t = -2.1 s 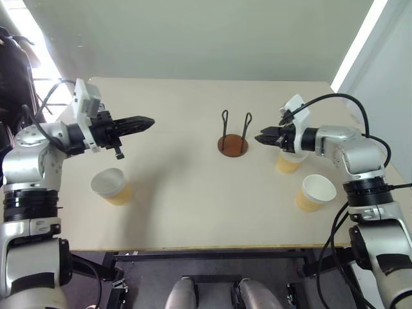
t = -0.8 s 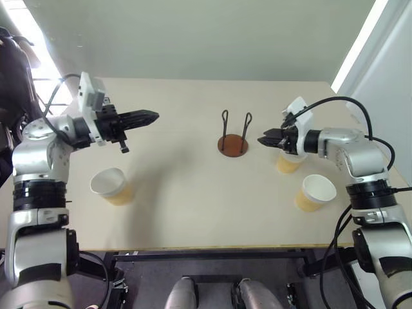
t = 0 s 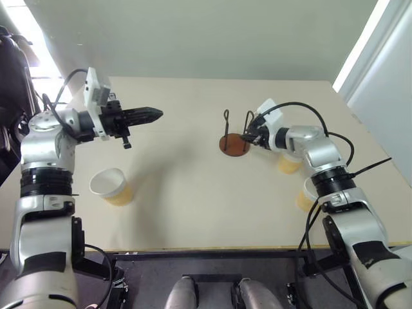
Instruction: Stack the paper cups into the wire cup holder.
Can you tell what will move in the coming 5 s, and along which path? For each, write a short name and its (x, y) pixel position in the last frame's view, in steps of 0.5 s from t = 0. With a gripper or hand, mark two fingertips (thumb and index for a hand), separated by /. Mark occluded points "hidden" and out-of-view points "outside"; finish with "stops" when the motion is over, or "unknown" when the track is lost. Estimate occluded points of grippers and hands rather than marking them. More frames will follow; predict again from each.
wire cup holder with wooden base: (235, 138) (234, 137) (232, 136) (231, 135) (227, 143) (225, 151) (224, 157) stops
left gripper: (163, 112)/(162, 114) (163, 112)/(162, 114) (162, 112)/(161, 114) (162, 112)/(161, 114) (162, 112)/(161, 114) (163, 112)/(162, 114) (164, 118)/(164, 120) (166, 133)/(165, 135) (166, 140)/(165, 142) (167, 141)/(166, 143) (170, 139)/(170, 141)
right gripper: (245, 131)/(239, 136) (246, 131)/(241, 136) (243, 129)/(239, 134) (240, 128)/(238, 132) (237, 137)/(235, 139) (236, 144)/(234, 147) (235, 150)/(233, 153) (235, 152)/(233, 154) (237, 153)/(234, 159) (243, 152)/(238, 163) (259, 142)/(253, 156)

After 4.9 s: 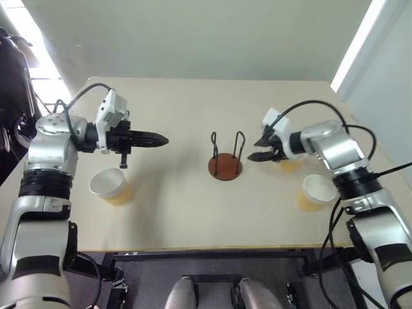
yellow and white paper cup: (292, 157) (292, 157) (293, 156) (294, 154) (295, 152) (277, 127) (258, 110) (232, 119) (229, 129) (229, 139) (228, 150)
left gripper: (169, 140)/(168, 142) (175, 137)/(174, 139) (173, 137)/(173, 139) (172, 136)/(171, 138) (170, 136)/(169, 138) (176, 133)/(175, 135) (184, 131)/(183, 133) (185, 132)/(185, 134) (177, 140)/(176, 142) stops
right gripper: (254, 145)/(247, 158) (273, 135)/(267, 150) (286, 139)/(281, 152) (289, 146)/(286, 157) (293, 153)/(291, 161) (276, 130)/(274, 138) (257, 116)/(255, 125) (233, 124)/(231, 133) (232, 133)/(230, 142) (232, 141)/(230, 150) (224, 127)/(223, 137)

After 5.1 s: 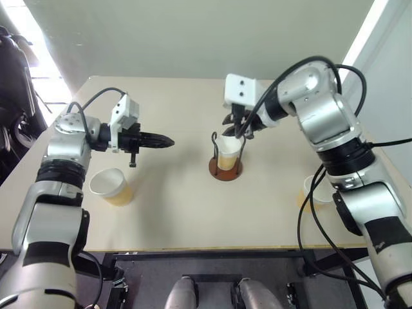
yellow and white paper cup: (111, 187) (111, 187) (111, 187) (108, 188) (108, 188) (107, 189) (107, 189) (107, 190) (111, 185) (137, 155) (162, 125)
left gripper: (174, 142)/(174, 144) (159, 156)/(158, 159) (140, 172)/(138, 175) (120, 183)/(118, 186) (100, 189)/(98, 193) (93, 188)/(86, 200) (98, 183)/(78, 212) (107, 186)/(89, 213) (110, 183)/(99, 203) (135, 152)/(126, 170) (159, 121)/(154, 137)
right gripper: (222, 124)/(221, 135) (227, 126)/(227, 137) (235, 135)/(236, 147) (250, 144)/(252, 156) (255, 147)/(257, 159) (256, 148)/(259, 160) (256, 148)/(259, 159) (255, 148)/(258, 160) (256, 147)/(258, 159) (262, 140)/(264, 151) (269, 133)/(270, 144)

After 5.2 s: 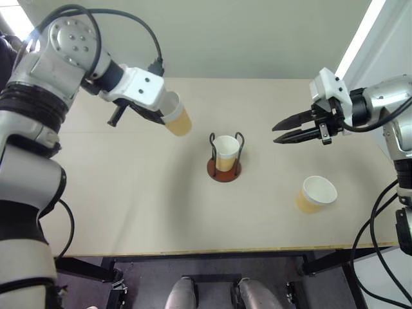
yellow and white paper cup: (173, 113) (190, 113) (207, 115) (223, 118) (224, 120) (227, 131) (230, 145) (230, 150) stops
left gripper: (169, 108)/(165, 124) (186, 109)/(182, 124) (202, 112)/(198, 127) (218, 115)/(214, 129) (218, 117)/(214, 132) (218, 121)/(208, 138) (223, 115)/(207, 140) (217, 105)/(205, 135) (208, 133)/(195, 163) (196, 132)/(183, 161) (207, 124)/(194, 156)
right gripper: (272, 130)/(273, 141) (275, 132)/(276, 143) (277, 134)/(278, 146) (279, 136)/(280, 148) (280, 137)/(282, 149) (281, 137)/(282, 149) (285, 137)/(286, 149) (307, 157)/(309, 168) (326, 187)/(329, 198) (321, 188)/(324, 200) (328, 194)/(332, 205)

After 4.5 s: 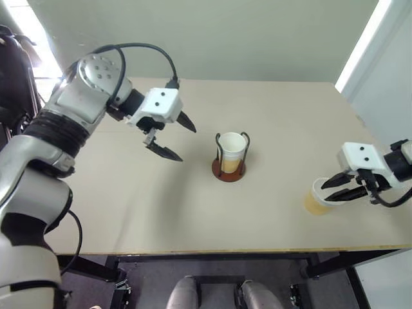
wire cup holder with wooden base: (229, 160) (229, 160) (229, 160) (229, 160) (226, 161) (222, 161) stops
yellow and white paper cup: (230, 154) (230, 154) (230, 154) (230, 154) (227, 155) (223, 155) stops
yellow and white paper cup: (230, 150) (230, 150) (230, 150) (230, 150) (227, 150) (223, 151) stops
yellow and white paper cup: (324, 196) (324, 196) (324, 196) (321, 192) (294, 156) (269, 124) (248, 117) (232, 118) (226, 124) (223, 133) (220, 143)
left gripper: (196, 132)/(183, 161) (207, 124)/(194, 156) (210, 124)/(197, 156) (211, 122)/(200, 154) (192, 120)/(186, 151) (176, 121)/(173, 150) (177, 128)/(174, 156) (177, 129)/(174, 157) (177, 130)/(174, 158) (179, 131)/(176, 158) (179, 112)/(179, 139)
right gripper: (321, 188)/(324, 200) (328, 194)/(332, 205) (328, 197)/(329, 207) (326, 197)/(324, 205) (298, 161)/(297, 170) (272, 129)/(273, 138) (252, 123)/(253, 132) (237, 123)/(239, 132) (232, 129)/(234, 138) (229, 137)/(232, 146) (227, 113)/(229, 121)

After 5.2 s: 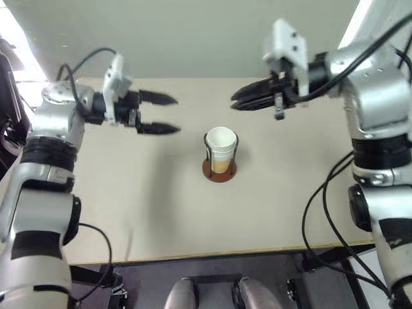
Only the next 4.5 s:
left gripper: (178, 102)/(181, 129) (156, 125)/(171, 140) (136, 109)/(157, 123) (145, 119)/(166, 132) (147, 114)/(169, 128) (149, 113)/(170, 126) (145, 109)/(167, 122) (147, 110)/(169, 122) (142, 108)/(164, 120) (142, 109)/(164, 120)
right gripper: (231, 98)/(230, 107) (275, 107)/(270, 111) (276, 130)/(272, 133) (284, 127)/(279, 130) (287, 118)/(282, 121) (286, 119)/(281, 122) stops
human hand: outside outside outside outside outside outside (13, 151)/(10, 161) (13, 126)/(4, 132) (159, 85)/(181, 82) (14, 122)/(4, 127)

